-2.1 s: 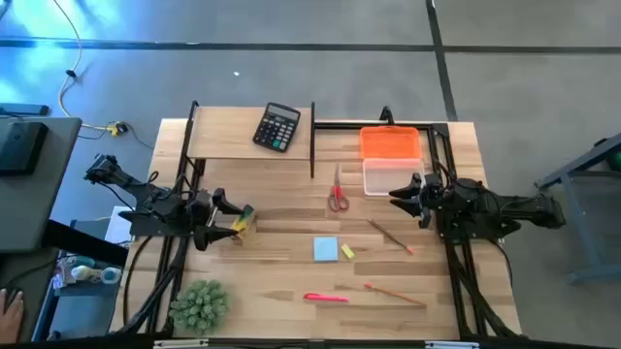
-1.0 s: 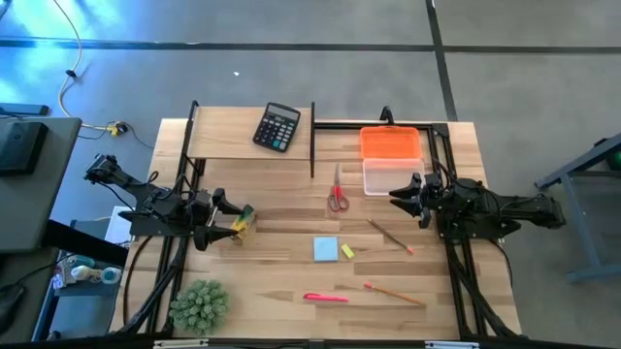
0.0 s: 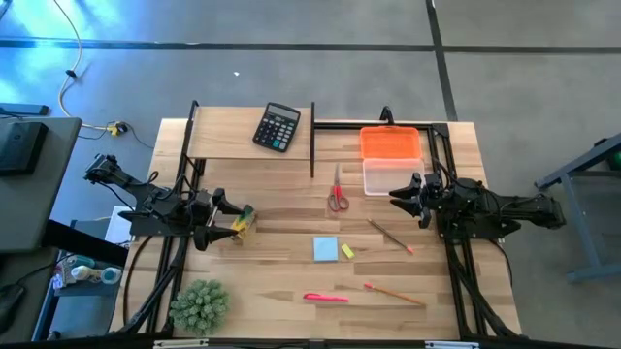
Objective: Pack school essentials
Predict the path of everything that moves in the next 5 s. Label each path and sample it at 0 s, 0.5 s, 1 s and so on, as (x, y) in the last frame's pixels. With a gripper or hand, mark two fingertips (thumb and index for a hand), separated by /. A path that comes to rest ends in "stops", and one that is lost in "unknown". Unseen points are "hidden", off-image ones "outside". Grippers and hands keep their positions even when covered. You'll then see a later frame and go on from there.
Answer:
robot's right gripper: (390, 200)/(389, 194) (390, 200)/(389, 194) (390, 200)/(389, 194) (393, 190)/(392, 186) (411, 177)/(409, 173) (410, 186)/(411, 182) (410, 200)/(413, 195) (409, 216)/(413, 211) (410, 233)/(415, 228) (408, 240)/(413, 233) (408, 246)/(414, 236)

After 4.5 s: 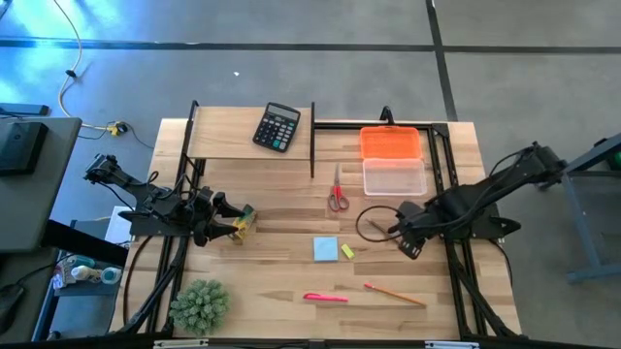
dark pencil with pink eraser: (390, 237) (390, 237) (390, 237) (390, 237) (392, 235) (394, 234) (392, 237) (382, 241) (373, 220) (377, 187) (387, 172)
robot's left gripper: (244, 216)/(239, 230) (244, 216)/(239, 229) (244, 215)/(239, 228) (245, 214)/(240, 227) (245, 214)/(240, 226) (245, 212)/(240, 225) (245, 212)/(240, 225) (245, 212)/(240, 224) (245, 208)/(241, 222) (244, 206)/(241, 219) (242, 195)/(240, 206)
robot's right gripper: (408, 240)/(413, 233) (408, 246)/(414, 236) (411, 251)/(416, 242) (405, 252)/(411, 244) (408, 251)/(413, 244) (413, 249)/(415, 247) (412, 249)/(412, 248) (398, 254)/(399, 254) (378, 238)/(378, 237) (379, 199)/(379, 199) (396, 189)/(396, 189)

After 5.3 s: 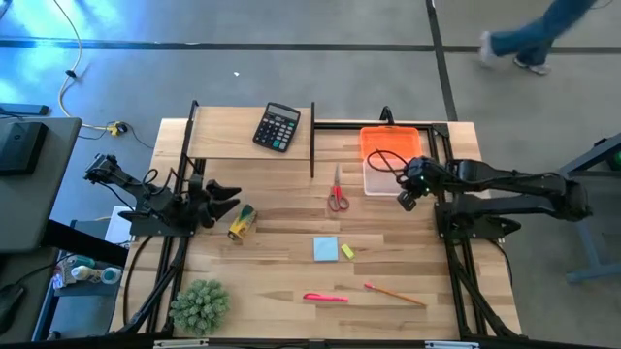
hand on the right: outside outside outside outside outside outside outside outside outside (600, 33)/(590, 40) (564, 50)/(554, 54)
robot's left gripper: (241, 191)/(240, 200) (238, 184)/(238, 192) (238, 183)/(238, 190) (238, 183)/(238, 191) (238, 183)/(238, 191) (238, 183)/(238, 191) (235, 178)/(234, 184) (230, 168)/(229, 177) (236, 162)/(240, 180) (254, 175)/(258, 200) (275, 209)/(275, 235)
robot's right gripper: (402, 186)/(403, 185) (398, 172)/(398, 171) (409, 171)/(410, 170) (415, 183)/(416, 183) (416, 189)/(417, 188) (415, 187)/(418, 180) (407, 180)/(412, 174) (391, 166)/(396, 161) (388, 174)/(393, 169) (385, 183)/(390, 178) (388, 176)/(394, 172)

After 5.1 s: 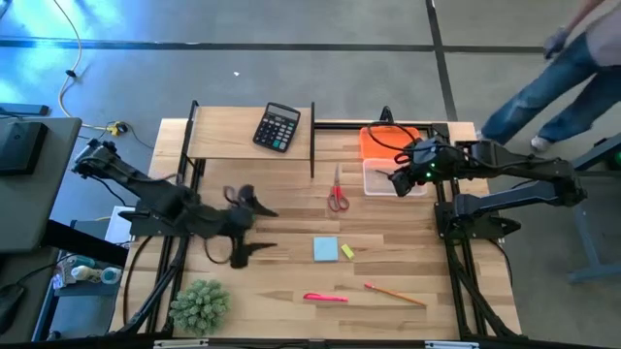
hand on the right: (555, 54)/(545, 58) (516, 90)/(506, 94) (518, 132)/(507, 130) outside outside outside outside outside outside outside outside
robot's left gripper: (280, 219)/(279, 245) (294, 254)/(291, 277) (302, 264)/(299, 288) (314, 276)/(312, 299) (314, 282)/(313, 305) (314, 286)/(312, 308) (312, 288)/(311, 305) (312, 293)/(311, 299) (311, 296)/(311, 298) (315, 300)/(315, 302) (322, 294)/(321, 296)
robot's right gripper: (389, 179)/(394, 174) (381, 188)/(387, 183) (378, 193)/(385, 188) (379, 194)/(385, 188) (379, 194)/(385, 188) (379, 194)/(385, 188) (379, 194)/(385, 188) (380, 198)/(386, 193) (381, 202)/(386, 197) (387, 236)/(390, 229) (385, 260)/(387, 253)

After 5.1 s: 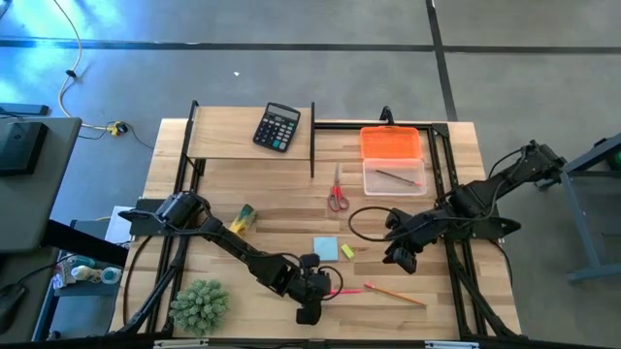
pink pen: (338, 293) (349, 276) (359, 263) (361, 258) (362, 256) (363, 255) (364, 254) (373, 250) (380, 221) (388, 191) (397, 172)
robot's left gripper: (325, 292)/(325, 294) (337, 277)/(338, 279) (345, 264)/(346, 267) (348, 259)/(348, 262) (349, 257)/(349, 260) (349, 255)/(349, 258) (349, 256)/(349, 262) (348, 254)/(349, 268) (337, 244)/(337, 259) (320, 247)/(319, 259) (300, 238)/(300, 249)
robot's right gripper: (385, 261)/(387, 254) (381, 261)/(384, 254) (378, 258)/(383, 251) (377, 256)/(383, 250) (378, 254)/(381, 250) (379, 253)/(380, 252) (380, 252)/(380, 252) (386, 249)/(387, 249) (394, 230)/(395, 229) (398, 191)/(398, 191) (411, 171)/(412, 171)

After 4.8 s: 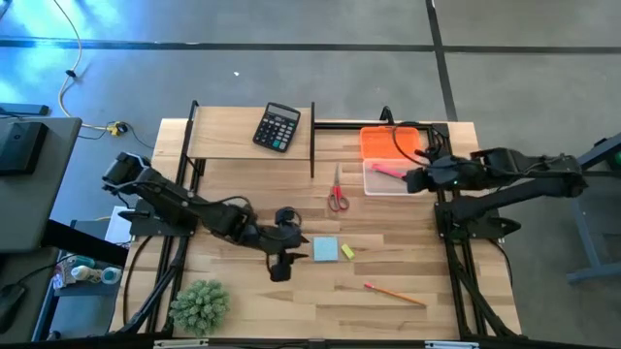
robot's left gripper: (308, 243)/(308, 254) (297, 229)/(298, 239) (307, 205)/(308, 214) (307, 188)/(309, 196) (306, 177)/(309, 185) (306, 176)/(308, 184) (306, 179)/(309, 187) (307, 182)/(308, 189) (298, 184)/(300, 196) (281, 189)/(282, 200) (274, 190)/(275, 202)
robot's right gripper: (404, 177)/(405, 177) (423, 167)/(424, 167) (395, 180)/(396, 180) (395, 182)/(396, 182) (390, 181)/(391, 182) (389, 177)/(394, 179) (390, 167)/(394, 168) (391, 164)/(395, 163) (389, 182)/(394, 180) (375, 205)/(381, 202) (387, 248)/(391, 244)

